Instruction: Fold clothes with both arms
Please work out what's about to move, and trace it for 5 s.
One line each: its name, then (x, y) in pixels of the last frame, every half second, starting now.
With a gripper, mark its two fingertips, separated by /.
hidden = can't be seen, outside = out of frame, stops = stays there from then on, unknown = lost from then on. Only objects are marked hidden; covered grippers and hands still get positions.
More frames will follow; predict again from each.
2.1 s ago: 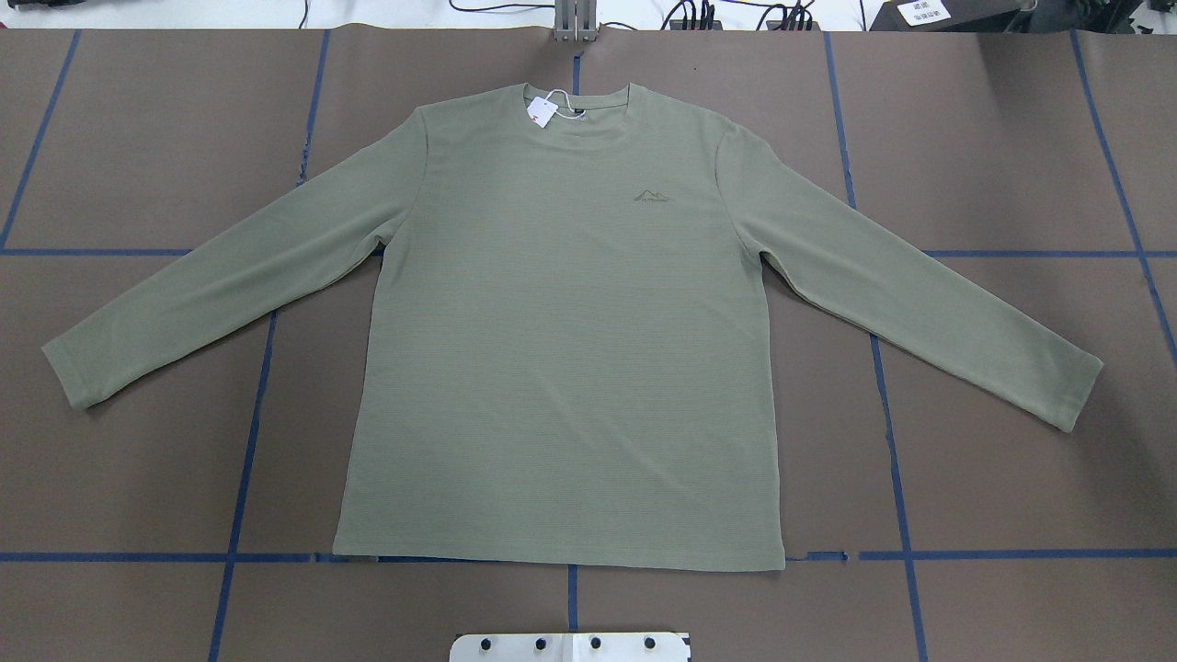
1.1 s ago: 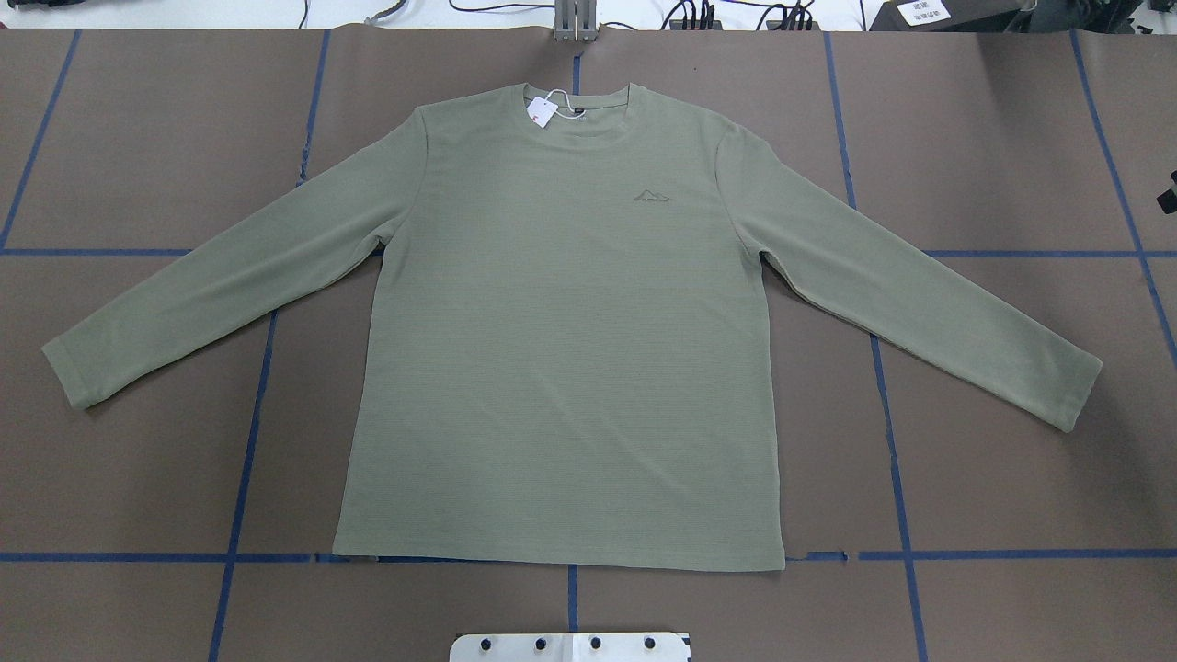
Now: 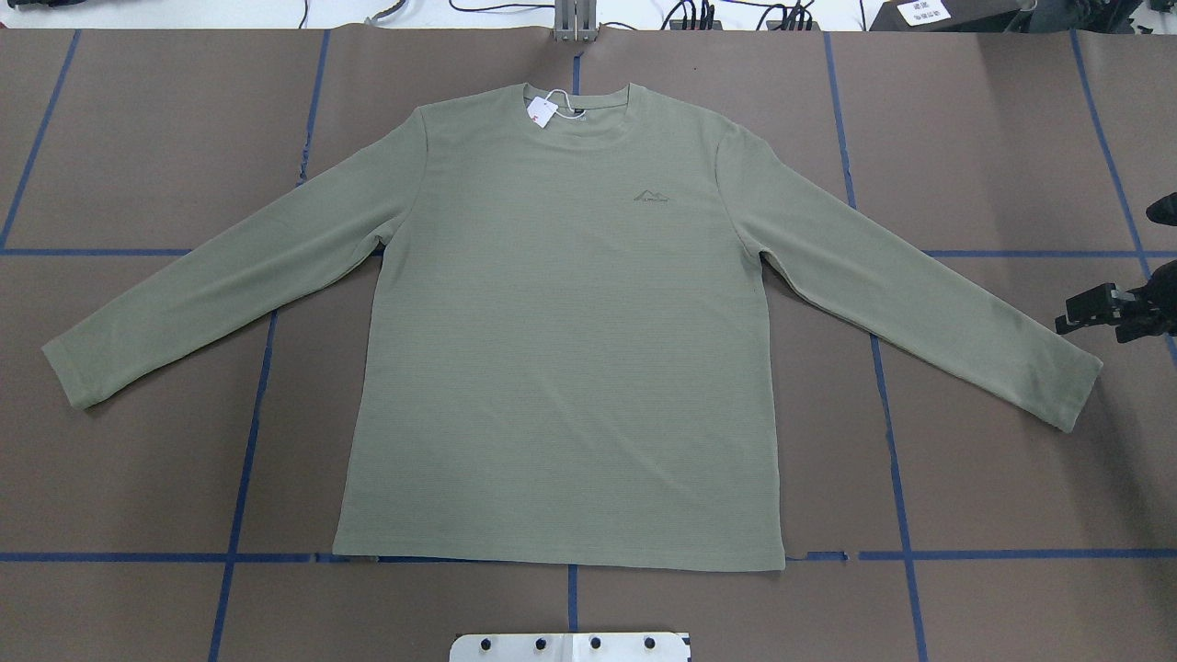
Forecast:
robot's right gripper: (1059, 327)/(1116, 335) (1071, 350)/(1122, 361) (1071, 359)/(1115, 369) (1073, 362)/(1106, 369) (1088, 368)/(1088, 368) (1083, 365)/(1091, 367) (1073, 362)/(1112, 370) (1073, 362)/(1111, 370) (1084, 364)/(1091, 366) (1078, 350)/(1079, 351) (987, 271)/(989, 272)

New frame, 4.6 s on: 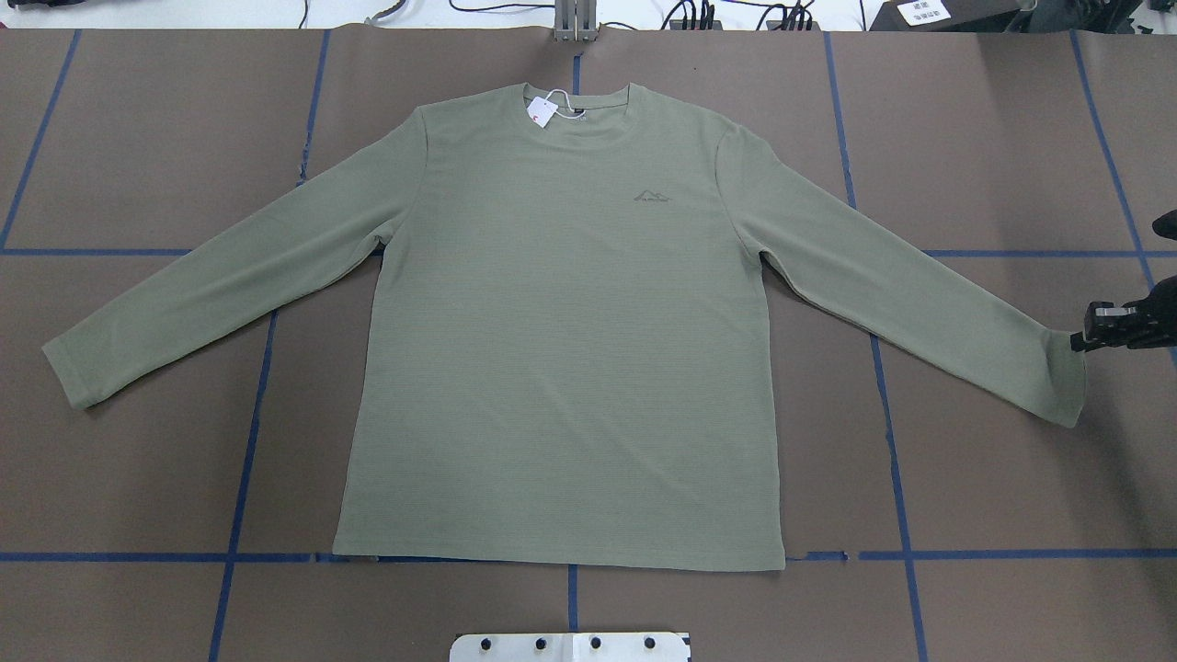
green long-sleeve shirt: (572, 320) (554, 321) (537, 322) (532, 323) stops
robot's left gripper: outside outside outside outside outside outside outside outside/(53, 227) (11, 282)/(63, 283) (22, 311)/(67, 312) (34, 329)/(74, 332)
robot's right gripper: (1072, 344)/(1074, 344) (965, 256)/(967, 257) (726, 163)/(728, 164) (510, 132)/(512, 133) (406, 180)/(408, 181) (391, 180)/(404, 186) (344, 152)/(410, 185) (393, 146)/(461, 183) (482, 151)/(548, 192) (514, 158)/(579, 198) (644, 158)/(708, 197)

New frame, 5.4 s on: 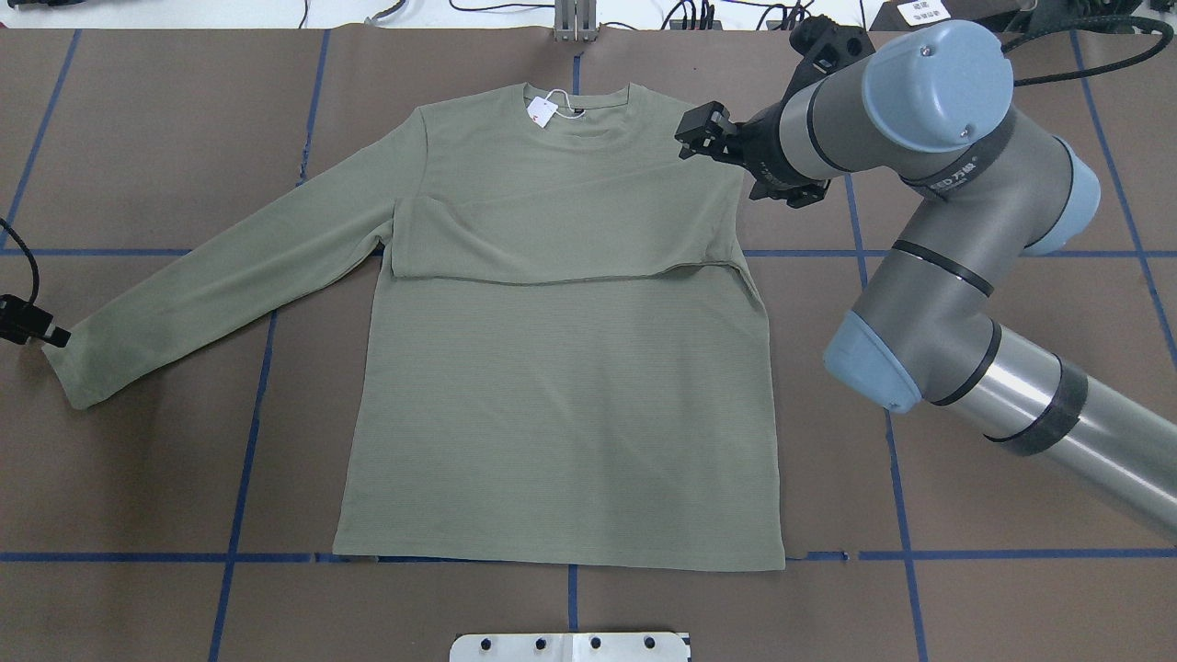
green long-sleeve shirt: (526, 324) (526, 324) (527, 324) (528, 324) (543, 327) (558, 331) (567, 333) stops
robot's left gripper: (32, 338)/(68, 341) (40, 345)/(72, 349) (62, 350)/(69, 351) (81, 359)/(82, 359) (215, 231)/(216, 230) (481, 151)/(482, 150) (671, 170)/(671, 169) (725, 184)/(726, 183) (734, 192)/(769, 166) (670, 229)/(720, 187) (503, 266)/(550, 236)
robot's right gripper: (686, 153)/(750, 190) (691, 153)/(755, 190) (692, 154)/(756, 191) (722, 146)/(785, 183) (853, 137)/(920, 164) (956, 133)/(1024, 157) (1004, 129)/(1073, 154) (1014, 133)/(1082, 158) (1015, 133)/(1083, 159) (952, 162)/(1018, 192) (790, 284)/(853, 319)

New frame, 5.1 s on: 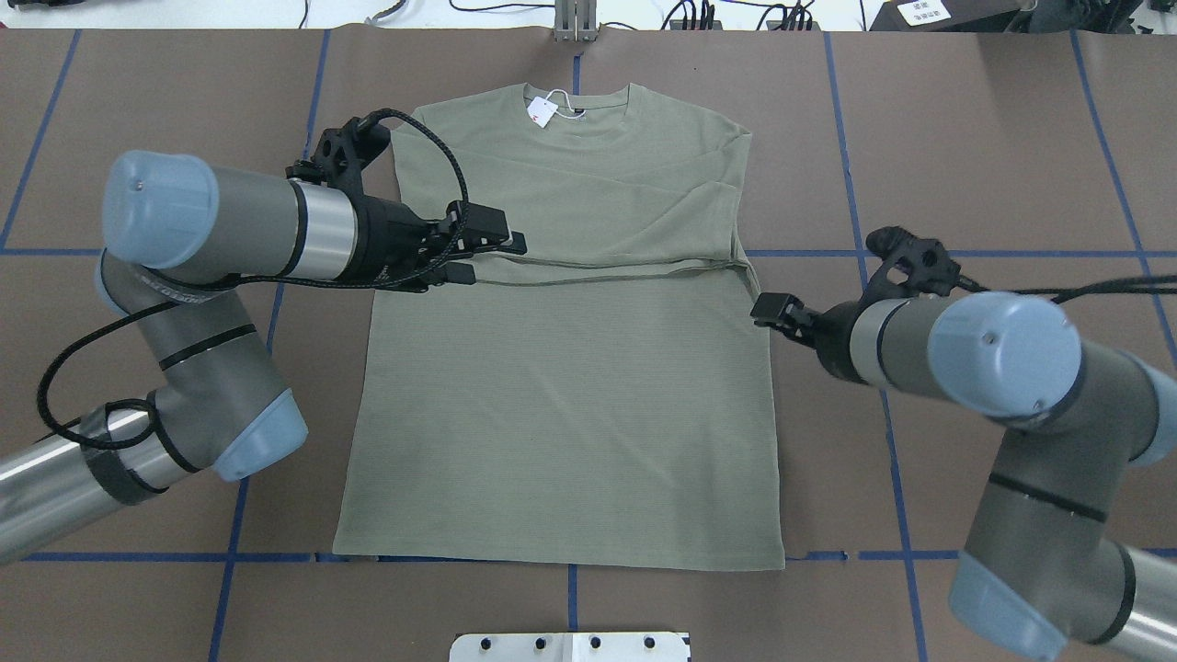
robot's left gripper: (477, 273)/(524, 246) (446, 282)/(491, 256) (445, 280)/(490, 254) (445, 279)/(490, 254) (445, 278)/(490, 252) (429, 291)/(473, 263) (371, 388)/(419, 363) (332, 486)/(385, 466) (321, 536)/(371, 518) (322, 544)/(364, 528) (337, 544)/(357, 536)
robot's right gripper: (763, 321)/(825, 357) (730, 461)/(789, 499) (733, 524)/(788, 566) (746, 536)/(792, 571) (766, 557)/(780, 567) (768, 569)/(770, 570) stops

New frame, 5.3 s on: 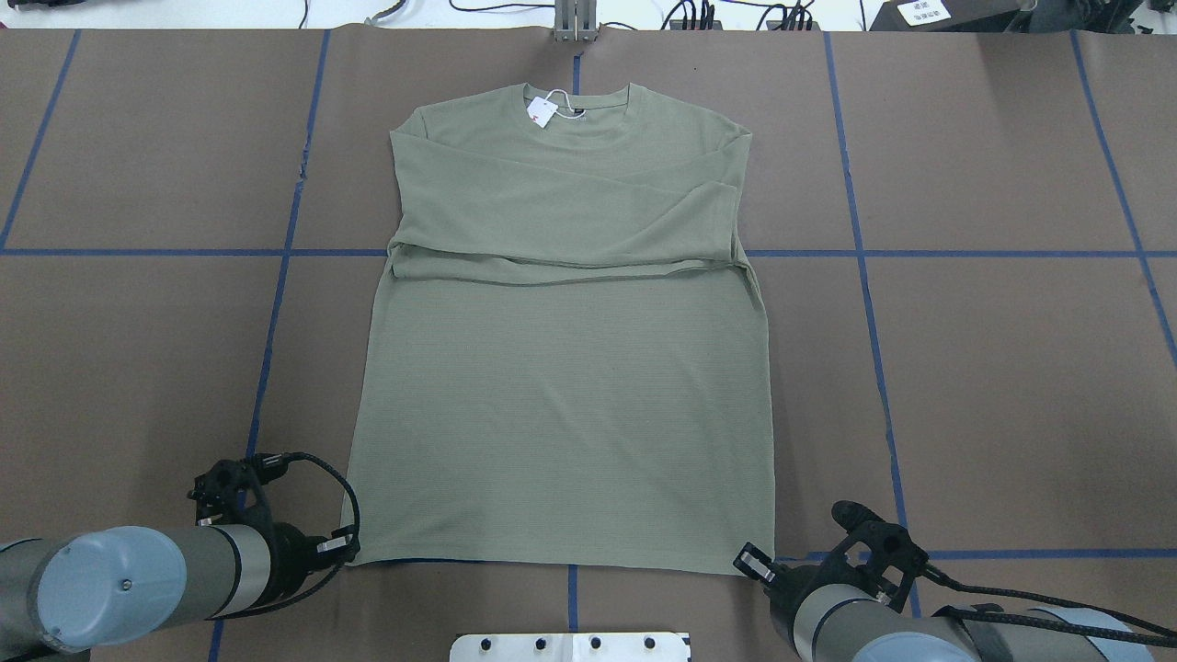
green long-sleeve shirt: (568, 335) (572, 346) (576, 363) (574, 315) (575, 274) (575, 252) (574, 242) stops
robot's left gripper: (348, 548)/(350, 548) (362, 563)/(364, 562) (355, 576)/(357, 575) (363, 484)/(365, 483) (379, 315)/(381, 313) (384, 218)/(386, 217) (378, 181)/(380, 181) (379, 173)/(380, 172) (381, 166)/(382, 166) (380, 168)/(383, 167) (363, 156)/(399, 142)
robot's right gripper: (763, 568)/(765, 569) (779, 581)/(781, 582) (801, 569)/(802, 571) (771, 438)/(773, 439) (750, 280)/(752, 282) (746, 180)/(748, 181) (737, 146)/(738, 147) (738, 141)/(740, 142) (742, 136)/(743, 137) (744, 136)/(747, 138) (733, 119)/(777, 152)

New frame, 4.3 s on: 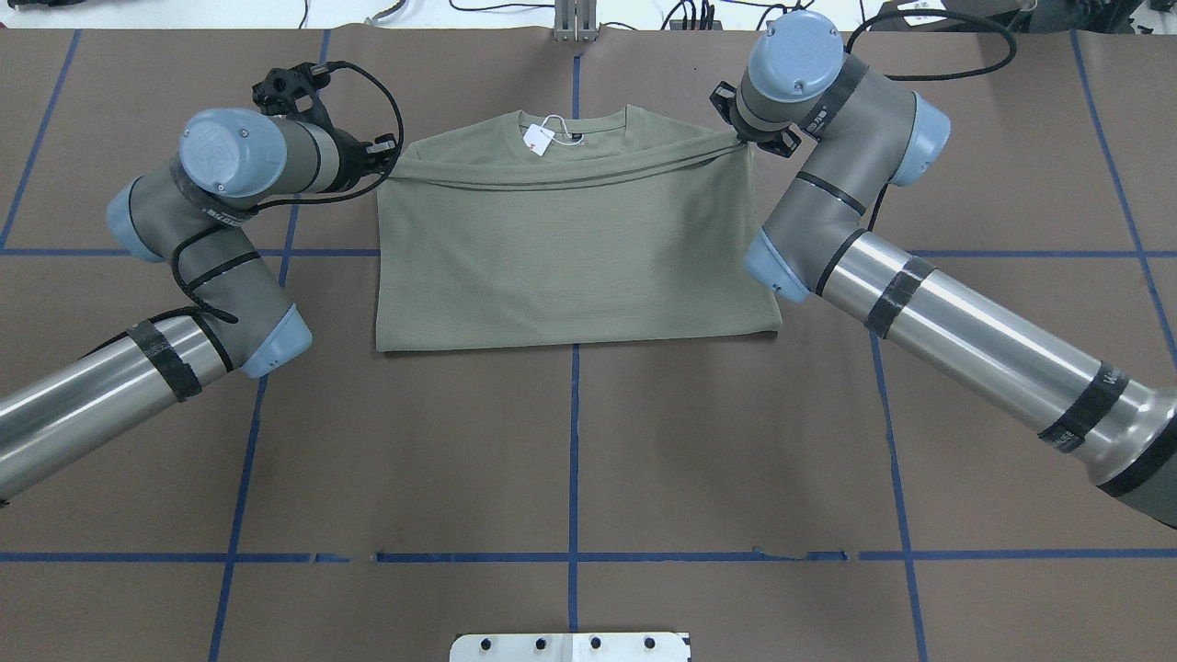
green long-sleeve shirt: (572, 234) (572, 234) (572, 234) (572, 234) (572, 234) (572, 234) (576, 237) (617, 281) (680, 400) (699, 440) (699, 440)
robot's left gripper: (383, 165)/(385, 165) (368, 164)/(393, 155) (362, 150)/(401, 134) (362, 150)/(402, 134) (363, 148)/(402, 131) (362, 144)/(402, 127) (360, 143)/(400, 126) (361, 145)/(400, 126) (388, 186)/(426, 160) (422, 231)/(460, 200) (410, 298)/(450, 266)
robot's right gripper: (744, 136)/(746, 138) (734, 120)/(761, 140) (742, 162)/(791, 203) (753, 241)/(797, 287) (749, 275)/(790, 318) (751, 298)/(773, 322) (780, 322)/(781, 323) (806, 415)/(807, 416) (815, 636)/(816, 637) outside (791, 590)/(857, 655)

